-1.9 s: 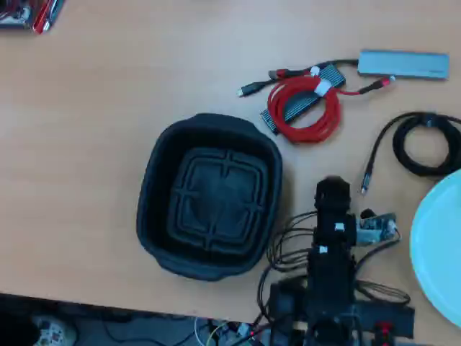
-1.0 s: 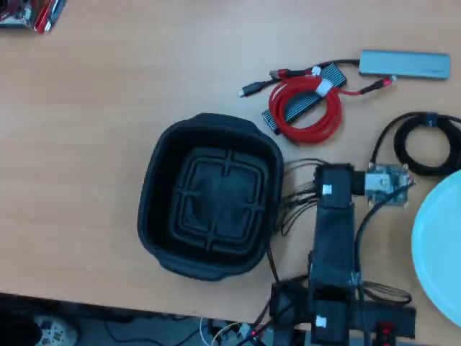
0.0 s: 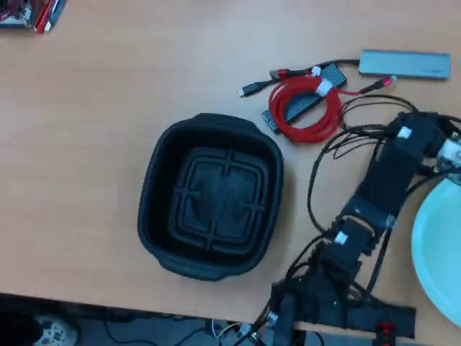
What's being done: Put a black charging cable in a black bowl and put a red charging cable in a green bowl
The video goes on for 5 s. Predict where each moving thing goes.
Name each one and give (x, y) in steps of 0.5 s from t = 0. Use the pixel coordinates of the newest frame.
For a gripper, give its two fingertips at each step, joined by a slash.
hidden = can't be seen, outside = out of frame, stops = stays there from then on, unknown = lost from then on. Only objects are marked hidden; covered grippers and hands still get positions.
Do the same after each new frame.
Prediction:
black coiled charging cable: (424, 145) (424, 145) (424, 145) (423, 145) (420, 139) (419, 114) (371, 107) (301, 115) (232, 138) (187, 154) (192, 182)
black robot gripper: (410, 140)/(399, 159) (423, 143)/(411, 161) (422, 149)/(410, 167) (421, 154)/(410, 170) (416, 153)/(411, 161) (415, 130)/(411, 139) (359, 129)/(357, 138) (298, 143)/(301, 152) (243, 161)/(249, 168) (197, 169)/(204, 174) (205, 193)/(213, 198)

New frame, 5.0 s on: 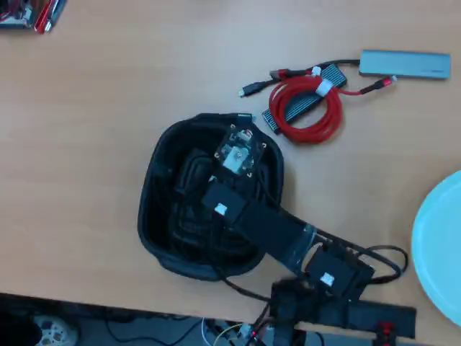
black coiled charging cable: (192, 182) (202, 197) stops
red coiled charging cable: (308, 106) (308, 106) (308, 106) (308, 106) (308, 106) (308, 106) (308, 106) (306, 109) (304, 108) (327, 99) (374, 106)
black robot gripper: (205, 193)/(213, 198) (208, 202)/(224, 213) (242, 150)/(253, 166) (295, 121)/(300, 141) (319, 126)/(321, 147) (313, 126)/(316, 147) (305, 125)/(310, 146) (303, 130)/(306, 142) (302, 129)/(304, 138) (322, 121)/(323, 130) (365, 125)/(363, 133)

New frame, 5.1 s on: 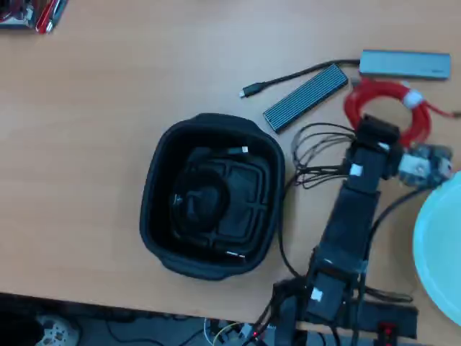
red coiled charging cable: (389, 113) (443, 152) (458, 218) (459, 223) (458, 224) (455, 223) stops
black robot gripper: (379, 130)/(376, 138) (427, 164)/(421, 170) (454, 230)/(447, 233) (459, 233)/(453, 235) (460, 233)/(451, 237) (460, 218)/(449, 224) (424, 164)/(415, 177) (381, 126)/(375, 141) (363, 140)/(360, 151) (349, 153)/(348, 159) (347, 155)/(346, 161)

